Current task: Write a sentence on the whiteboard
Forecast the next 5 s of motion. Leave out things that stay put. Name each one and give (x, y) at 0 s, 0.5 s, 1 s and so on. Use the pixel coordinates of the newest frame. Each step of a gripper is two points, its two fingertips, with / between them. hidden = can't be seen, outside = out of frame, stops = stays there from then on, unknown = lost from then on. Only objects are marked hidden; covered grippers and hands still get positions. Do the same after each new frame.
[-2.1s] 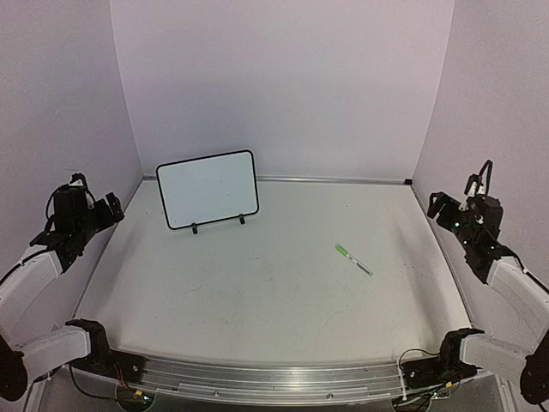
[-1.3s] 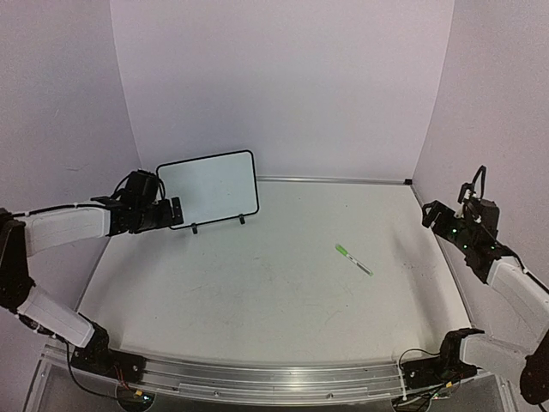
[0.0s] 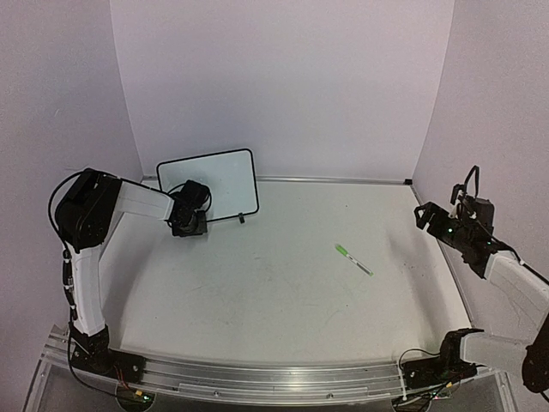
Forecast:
black-framed whiteboard: (208, 189) (210, 191) (226, 206) (250, 225) (251, 230) stops
white marker: (356, 262) (356, 262) (356, 262) (356, 262) (356, 262) (356, 262) (358, 261) (347, 249) (322, 226) (283, 247) (284, 248)
green marker cap: (341, 250) (341, 250) (341, 250) (341, 250) (341, 250) (341, 250) (346, 249) (339, 231) (308, 201) (262, 224) (265, 224)
left gripper: (205, 228)/(195, 225) (204, 230)/(197, 227) (213, 246)/(207, 243) (232, 268)/(226, 263) (237, 270)/(230, 261) (236, 256)/(232, 243) (235, 227)/(231, 217) (254, 211)/(252, 205) (269, 221)/(267, 215) (273, 229)/(271, 223) (270, 236)/(269, 230)
right gripper: (419, 227)/(416, 210) (418, 227)/(415, 210) (410, 232)/(402, 215) (383, 250)/(374, 241) (369, 267)/(363, 261) (364, 271)/(361, 263) (361, 271)/(362, 263) (349, 260)/(352, 256) (328, 243)/(329, 238) (291, 262)/(293, 257) (293, 262)/(294, 257)

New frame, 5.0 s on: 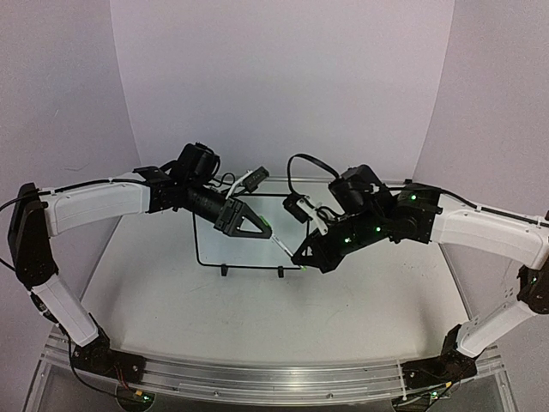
white marker: (284, 248) (284, 251) (283, 235) (284, 211) (283, 189) (281, 190) (283, 197) (284, 196) (286, 195) (298, 194) (320, 190)
green marker cap: (265, 224) (265, 228) (260, 218) (255, 199) (249, 183) (246, 183) (250, 189) (251, 190) (250, 188) (237, 183) (216, 186)
left gripper: (270, 236)/(269, 230) (269, 236)/(269, 231) (267, 223)/(266, 218) (263, 203)/(262, 198) (257, 186)/(256, 181) (254, 186)/(253, 181) (259, 192)/(258, 187) (260, 192)/(259, 188) (258, 191)/(257, 186) (244, 187)/(243, 182) (213, 209)/(212, 204)
right gripper: (293, 262)/(294, 257) (292, 265)/(293, 259) (289, 249)/(290, 244) (285, 225)/(287, 219) (281, 192)/(282, 186) (275, 187)/(276, 180) (273, 189)/(274, 183) (272, 192)/(274, 187) (274, 192)/(276, 188) (292, 192)/(293, 188) (313, 188)/(314, 184)

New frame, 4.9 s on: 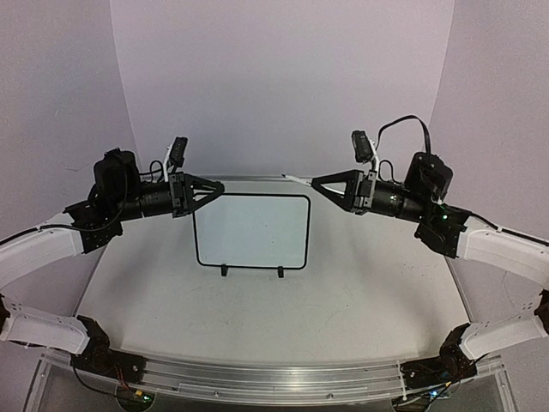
black-framed whiteboard: (251, 231) (251, 231) (251, 231) (251, 231) (251, 231) (251, 231) (251, 231) (251, 231) (251, 230) (259, 232) (264, 235)
white marker: (318, 186) (324, 201) (317, 201) (316, 196) (320, 194) (325, 195) (331, 193) (332, 192) (331, 194) (334, 198) (337, 199)
green marker cap: (216, 186) hidden hidden hidden (181, 275) (181, 275) hidden hidden hidden hidden hidden
left gripper: (224, 190)/(223, 185) (185, 261)/(182, 256) (180, 280)/(176, 274) (179, 270)/(174, 262) (184, 253)/(179, 245) (213, 259)/(207, 252) (227, 270)/(222, 261) (231, 272)/(226, 264) (233, 273)/(227, 268) (243, 277)/(237, 272) (251, 281)/(243, 275)
right gripper: (311, 185)/(313, 180) (316, 198)/(317, 195) (309, 199)/(310, 195) (307, 194)/(309, 191) (311, 192)/(313, 188) (316, 194)/(318, 190) (323, 191)/(325, 187) (325, 191)/(327, 187) (324, 193)/(326, 188) (326, 197)/(328, 192) (329, 198)/(331, 193)

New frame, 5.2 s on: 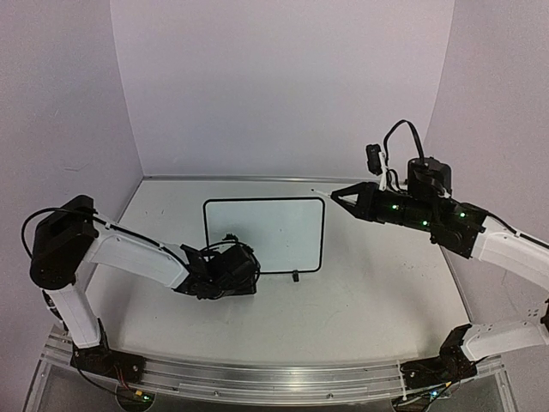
white marker: (338, 198) (336, 202) (295, 220) (264, 222) (244, 217) (240, 217) (238, 216) (234, 214) stops
left gripper: (253, 282)/(244, 276) (232, 257)/(227, 248) (204, 220)/(202, 215) (205, 214)/(204, 209) (208, 215)/(207, 209) stops
right gripper: (330, 197)/(332, 193) (329, 201)/(330, 197) (286, 219)/(288, 215) (254, 221)/(256, 217) (235, 216)/(236, 213) (231, 217)/(233, 213) (230, 217)/(231, 212) stops

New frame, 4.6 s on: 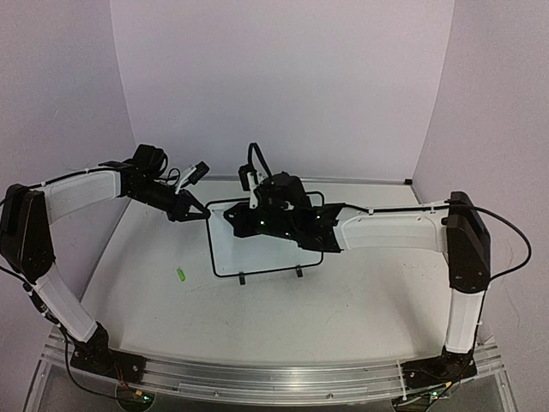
white marker: (230, 215) (234, 215) (238, 215) (236, 215) (233, 216) (235, 220) (234, 226) (232, 231) (232, 232) (235, 228) (238, 224)
right gripper: (223, 215)/(225, 212) (227, 215)/(229, 211) (231, 215)/(232, 210) (228, 215)/(230, 211) (226, 216)/(227, 212) (227, 220)/(229, 217) (227, 226)/(229, 223) (225, 232)/(227, 228) (225, 232)/(227, 228) (228, 228)/(229, 224) (230, 225)/(232, 220)

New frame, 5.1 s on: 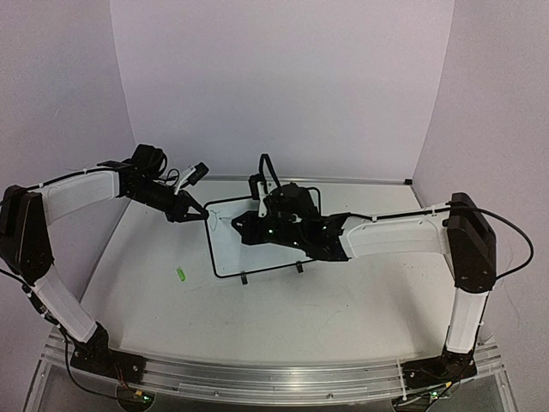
white marker: (238, 224) (239, 226) (240, 227) (243, 223) (240, 220) (239, 222) (243, 218) (245, 216) (244, 216) (245, 221) (249, 221)

